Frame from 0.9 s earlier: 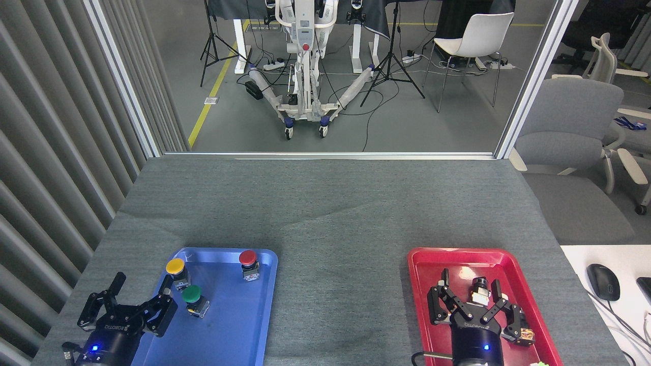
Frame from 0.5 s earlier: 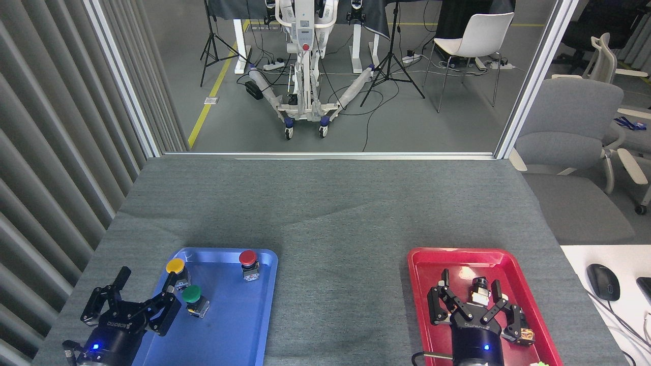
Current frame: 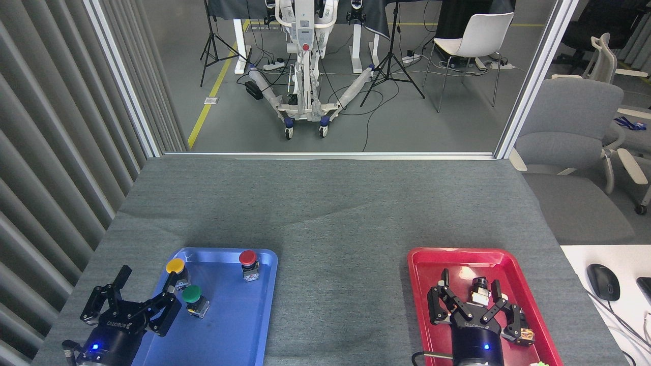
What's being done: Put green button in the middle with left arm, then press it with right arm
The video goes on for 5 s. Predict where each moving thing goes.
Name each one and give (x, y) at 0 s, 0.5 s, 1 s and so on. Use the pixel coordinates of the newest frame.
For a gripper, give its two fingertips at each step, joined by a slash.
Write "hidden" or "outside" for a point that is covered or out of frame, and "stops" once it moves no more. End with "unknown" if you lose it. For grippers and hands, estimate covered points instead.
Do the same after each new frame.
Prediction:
green push button: (195, 301) (195, 301) (195, 301) (195, 301) (195, 301) (195, 301) (195, 301) (197, 293) (233, 280) (314, 297) (361, 305)
robot's left gripper: (128, 264)/(171, 269) (129, 265)/(172, 270) (130, 265)/(173, 270) (130, 268)/(173, 273) (173, 297)/(212, 304) (170, 300)/(208, 308) (175, 292)/(208, 298) (192, 286)/(192, 286) (246, 256)/(246, 256) (357, 280)/(357, 280) (364, 293)/(371, 299)

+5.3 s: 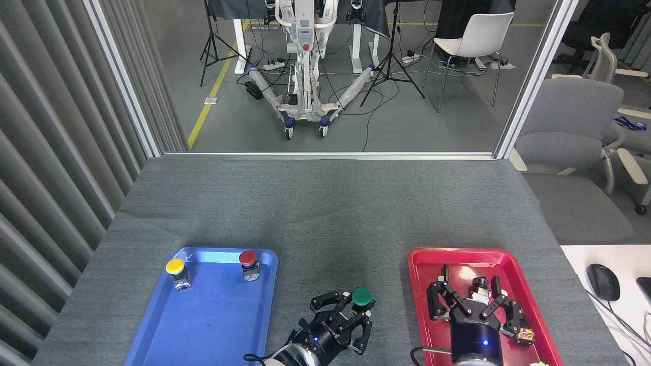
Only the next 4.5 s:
robot's left gripper: (348, 281)/(379, 307) (354, 282)/(387, 309) (246, 273)/(285, 289) (142, 300)/(187, 303) (129, 307)/(175, 308) (119, 311)/(166, 311) (118, 314)/(164, 313) (126, 313)/(171, 315) (128, 312)/(173, 314) (131, 297)/(176, 301)
robot's right gripper: (493, 277)/(447, 267) (494, 278)/(448, 268) (492, 278)/(446, 268) (437, 270)/(432, 270) (375, 289)/(375, 289) (360, 295)/(360, 295) (360, 299)/(360, 299) (414, 276)/(371, 283) (473, 292)/(428, 293) (482, 299)/(437, 297)

